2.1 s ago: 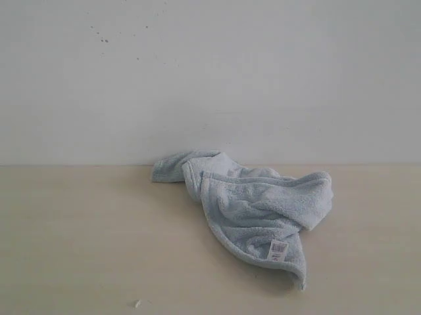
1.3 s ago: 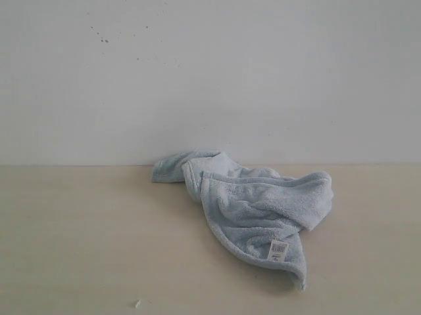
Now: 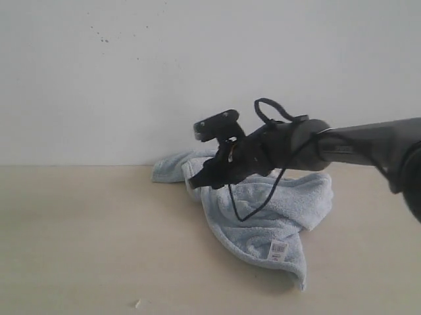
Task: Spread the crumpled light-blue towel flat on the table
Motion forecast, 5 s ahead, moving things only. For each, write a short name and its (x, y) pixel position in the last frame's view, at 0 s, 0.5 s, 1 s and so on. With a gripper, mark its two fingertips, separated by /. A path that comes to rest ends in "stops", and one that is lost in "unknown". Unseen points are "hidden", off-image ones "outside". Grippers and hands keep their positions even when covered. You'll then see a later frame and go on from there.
light-blue towel: (254, 209) (254, 209) (256, 221) (257, 233) (252, 245) (250, 250) (250, 250) (250, 250) (250, 250) (249, 249) (267, 250)
robot's right gripper: (206, 177)/(226, 168) (200, 191)/(218, 182) (221, 190)/(223, 189) (238, 214)/(244, 211) (234, 232)/(258, 217) (291, 232)/(317, 221) (245, 237)/(270, 223) (220, 279)/(243, 258) (238, 306)/(242, 302) (249, 258)/(250, 257) (347, 174)/(348, 173)

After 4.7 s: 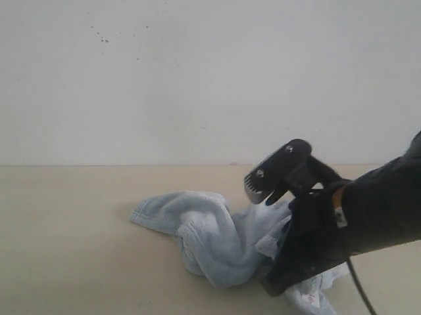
light-blue towel: (247, 247) (281, 252) (293, 260) (290, 267) stops
robot's right gripper: (283, 245)/(284, 244) (408, 165)/(409, 164) outside outside outside outside outside outside outside outside outside

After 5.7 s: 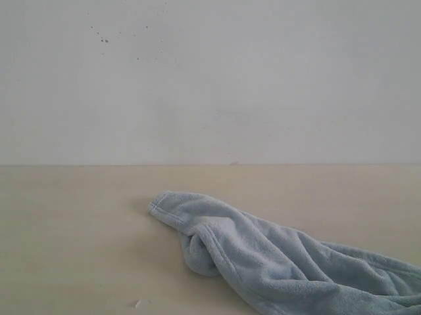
light-blue towel: (291, 268) (291, 268) (291, 268) (291, 268) (291, 268) (291, 268) (291, 269) (271, 264) (223, 263) (214, 265) (224, 287)
robot's left gripper: outside outside outside (119, 203)/(148, 198) (149, 204)/(173, 199) (154, 205)/(177, 200) (159, 206)/(162, 206) (123, 168)/(126, 168) (60, 155)/(64, 155) outside outside
robot's right gripper: outside outside outside outside outside outside outside (412, 260)/(414, 260) outside outside outside

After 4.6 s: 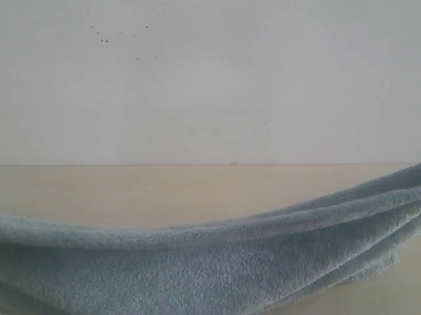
light-blue towel: (214, 266) (226, 290) (237, 308) hidden (214, 302) (217, 296) (222, 285) stops
robot's left gripper: outside outside outside outside outside outside/(18, 97) outside outside outside outside outside
robot's right gripper: outside outside outside outside outside (416, 56)/outside outside outside outside outside outside

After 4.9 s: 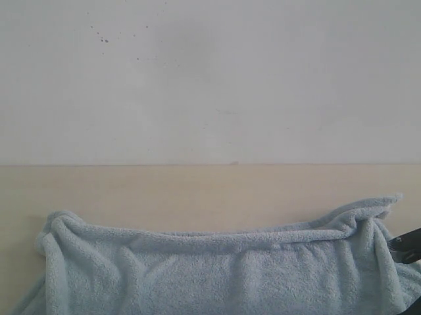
light-blue towel: (222, 285) (234, 283) (234, 283) (231, 283) (221, 282) (214, 281) (214, 281) (214, 281) (216, 281) stops
robot's left gripper: outside outside outside outside outside outside outside (34, 270)/(36, 271) (79, 253)/(81, 254) (95, 246)/(97, 247) (74, 217)/(76, 218)

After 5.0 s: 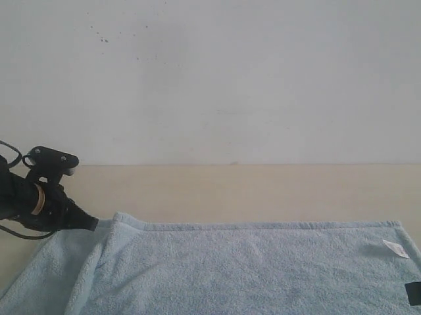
light-blue towel: (220, 280) (215, 280) (193, 277) (190, 276) (188, 276) (188, 276) (200, 275) (212, 277) stops
robot's left gripper: (74, 217)/(76, 218) (67, 239)/(69, 239) outside (54, 190)/(57, 190) (61, 218)/(64, 219) (14, 256)/(17, 256) (16, 256)/(18, 257) (23, 254)/(26, 255) (28, 255)/(31, 256) (28, 255)/(31, 256) (32, 253)/(35, 254)
robot's right gripper: outside outside outside outside (403, 314)/(403, 314) outside outside outside (408, 235)/(408, 235) (397, 238)/(397, 238) (391, 225)/(392, 225)

